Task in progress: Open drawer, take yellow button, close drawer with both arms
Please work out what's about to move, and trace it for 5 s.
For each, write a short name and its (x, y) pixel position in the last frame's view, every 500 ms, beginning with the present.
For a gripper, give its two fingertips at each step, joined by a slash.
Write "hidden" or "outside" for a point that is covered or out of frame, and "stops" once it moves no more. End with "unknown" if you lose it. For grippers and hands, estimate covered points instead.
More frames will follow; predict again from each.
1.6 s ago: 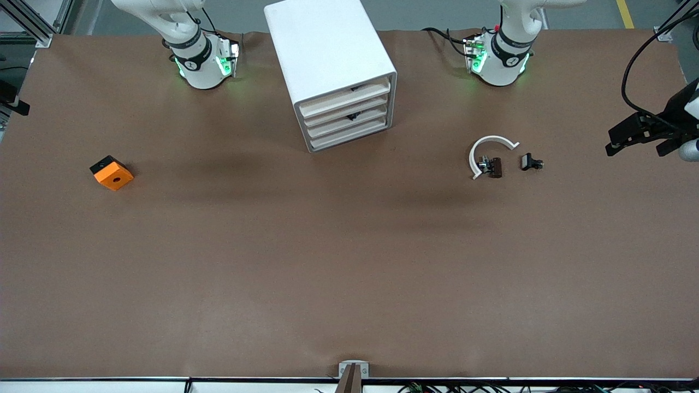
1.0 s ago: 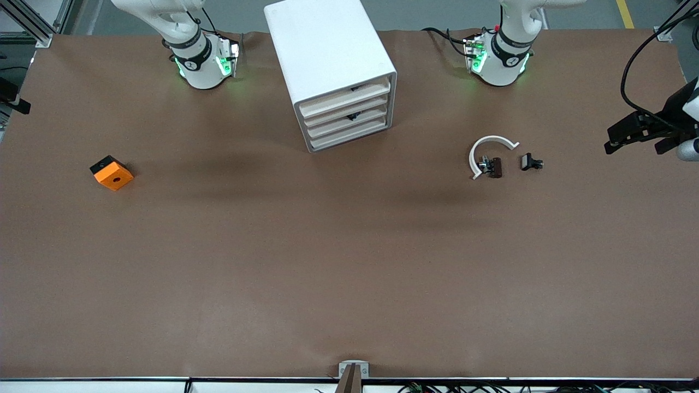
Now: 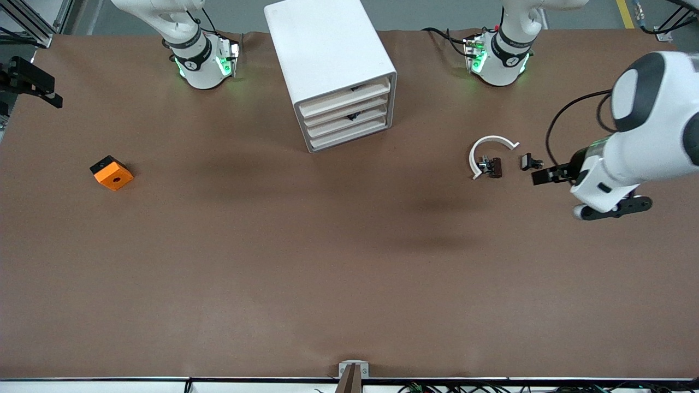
robot's left gripper: (537, 179)/(575, 172) (476, 189)/(508, 171) (432, 185)/(452, 155) (407, 178)/(417, 145) (398, 149)/(405, 124) (395, 124)/(400, 106) (390, 113)/(393, 102) (382, 106)/(385, 95) (379, 104)/(381, 93) (377, 93)/(378, 86) (377, 88)/(377, 85)
robot's right gripper: (9, 110)/(60, 104) (7, 110)/(57, 104) (1, 110)/(51, 105) outside/(43, 105) (5, 111)/(54, 106) (9, 111)/(57, 106) (7, 109)/(54, 108) (8, 109)/(55, 109) (8, 109)/(55, 109) (9, 109)/(56, 109) (23, 119)/(67, 119)

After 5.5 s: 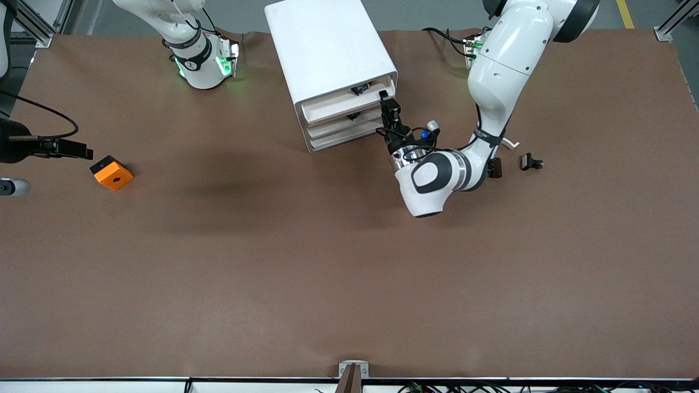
white top drawer: (337, 70) (343, 84) (347, 96) (349, 101) stops
yellow button with black body: (366, 84) (372, 95) (379, 105) (381, 110) (382, 113) (378, 117) (378, 117) (378, 117) (378, 117) (378, 117) (376, 124)
robot's left gripper: (381, 94)/(381, 91) (389, 107)/(389, 104) (396, 118)/(396, 115) (398, 122)/(399, 119) (401, 126)/(402, 123) (408, 140)/(413, 123) (423, 162)/(438, 135) (437, 186)/(461, 159) (440, 184)/(468, 163) (434, 188)/(463, 170) (433, 195)/(462, 178)
robot's right gripper: (51, 153)/(90, 154) (99, 142)/(135, 159) (211, 120)/(239, 147) (298, 101)/(322, 127) (333, 78)/(358, 102) (361, 90)/(386, 110) (361, 98)/(386, 118) (365, 109)/(389, 129) (364, 114)/(387, 131) (364, 120)/(382, 135) (367, 126)/(378, 134)

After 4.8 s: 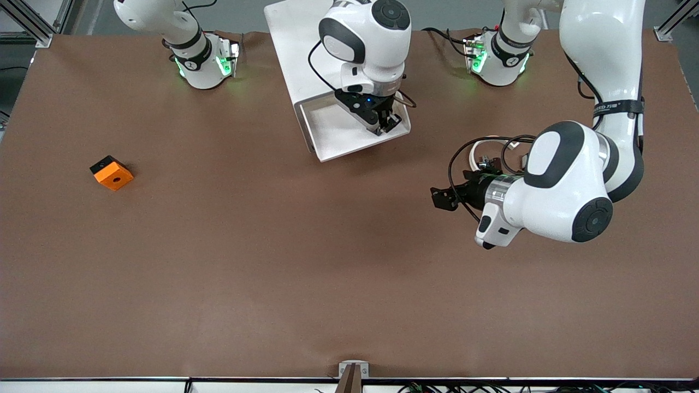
white top drawer: (351, 106) (351, 106) (351, 106) (351, 106) (351, 106) (350, 103) (347, 97) (343, 86) (338, 71) (334, 60) (333, 59)
yellow button with black body: (378, 117) (361, 139) (279, 161) (193, 186) (126, 208) (109, 215) (113, 216) (115, 216) stops
robot's left gripper: (433, 191)/(463, 175) (425, 199)/(455, 185) (411, 196)/(443, 183) (388, 179)/(419, 170) (376, 167)/(407, 159) (366, 157)/(397, 149) (357, 147)/(387, 139) (345, 134)/(374, 125) (334, 118)/(364, 109) (331, 110)/(360, 101) (332, 110)/(361, 100)
robot's right gripper: (368, 125)/(379, 133) (351, 142)/(361, 152) (263, 162)/(277, 171) (176, 200)/(192, 206) (112, 217)/(127, 220) (101, 225)/(115, 226) (103, 224)/(116, 226) (106, 223)/(118, 225) (108, 222)/(124, 224) (99, 218)/(126, 221) (39, 182)/(74, 186)

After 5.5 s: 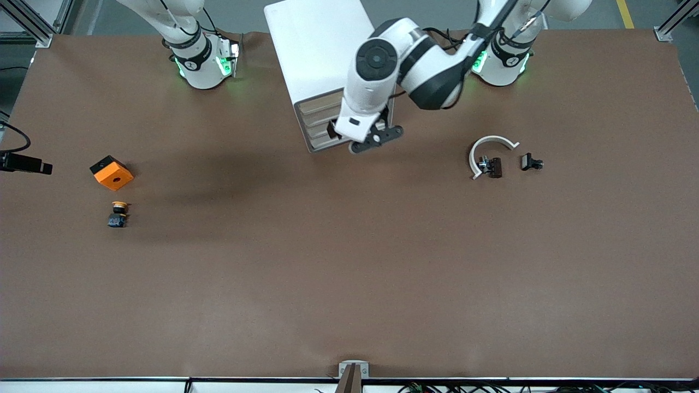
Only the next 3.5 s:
robot's left gripper: (340, 137)/(370, 125) (392, 179)/(422, 162) (441, 176)/(476, 162) (486, 180)/(522, 166) (533, 173)/(573, 163) (588, 134)/(633, 129) (602, 119)/(647, 115) (607, 122)/(653, 119)
robot's right gripper: (11, 166)/(50, 169) outside/(42, 153) outside/(21, 148) outside/(14, 135) outside/(38, 130) outside/(35, 125) outside/(29, 125) outside/(31, 123)

